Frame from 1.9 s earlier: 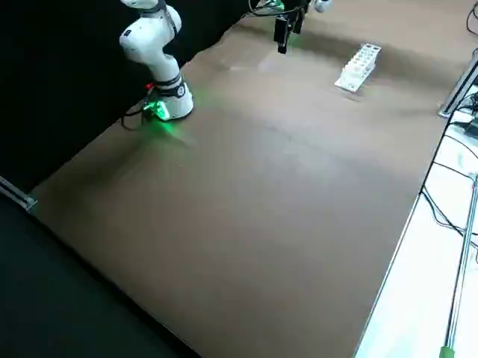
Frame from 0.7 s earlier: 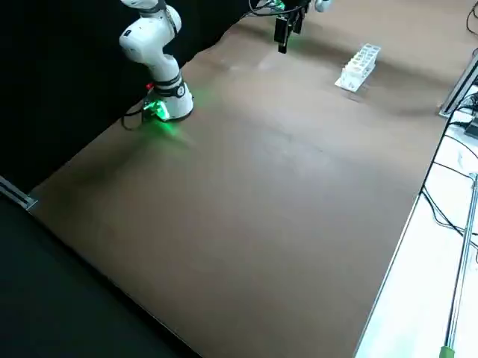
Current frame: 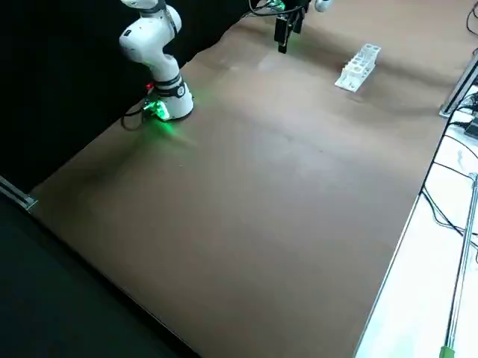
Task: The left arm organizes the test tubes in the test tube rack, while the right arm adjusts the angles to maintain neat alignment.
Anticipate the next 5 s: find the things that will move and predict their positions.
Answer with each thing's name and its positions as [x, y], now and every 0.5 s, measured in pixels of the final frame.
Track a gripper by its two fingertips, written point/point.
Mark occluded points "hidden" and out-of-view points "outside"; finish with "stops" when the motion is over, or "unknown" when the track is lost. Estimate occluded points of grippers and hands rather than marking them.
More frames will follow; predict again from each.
right gripper: outside outside [356, 30]/[363, 19] [355, 40]/[362, 30] [355, 49]/[361, 39] [354, 52]/[360, 43] [355, 53]/[359, 45] [355, 52]/[359, 46] [356, 52]/[359, 47] stops

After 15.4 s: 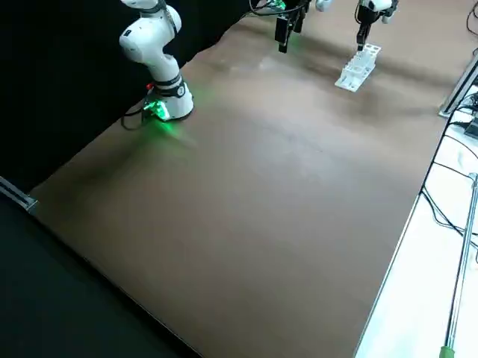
right gripper: [359, 50]/[361, 48] [360, 49]/[362, 46] [361, 47]/[362, 45] [362, 45]/[363, 43] [362, 38]/[364, 36] [365, 30]/[366, 28] [366, 25]/[368, 23] [369, 25]/[371, 23] [373, 27]/[374, 25] [374, 29]/[374, 27] [372, 31]/[373, 28]

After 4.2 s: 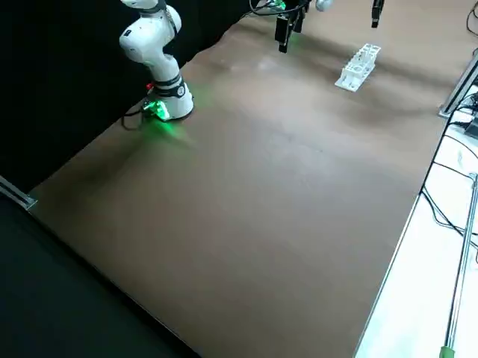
left gripper: [283, 51]/[297, 31] [283, 51]/[297, 31] [283, 51]/[297, 31] [283, 51]/[297, 31] [283, 51]/[297, 31] [283, 51]/[297, 31] [285, 49]/[298, 30] [292, 45]/[303, 27] [310, 41]/[318, 28] [328, 36]/[332, 29] [344, 32]/[347, 30]

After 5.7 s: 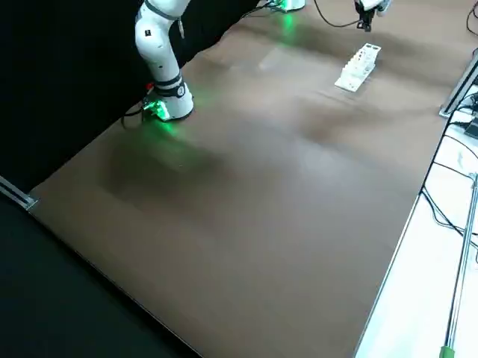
left gripper: [360, 28]/[368, 31] [366, 33]/[375, 36] [368, 37]/[377, 40] [368, 41]/[376, 44] [367, 44]/[376, 47] [367, 45]/[375, 48] [367, 46]/[375, 49] [367, 45]/[374, 49] [367, 40]/[373, 44] [368, 25]/[373, 30] [368, 18]/[370, 19]

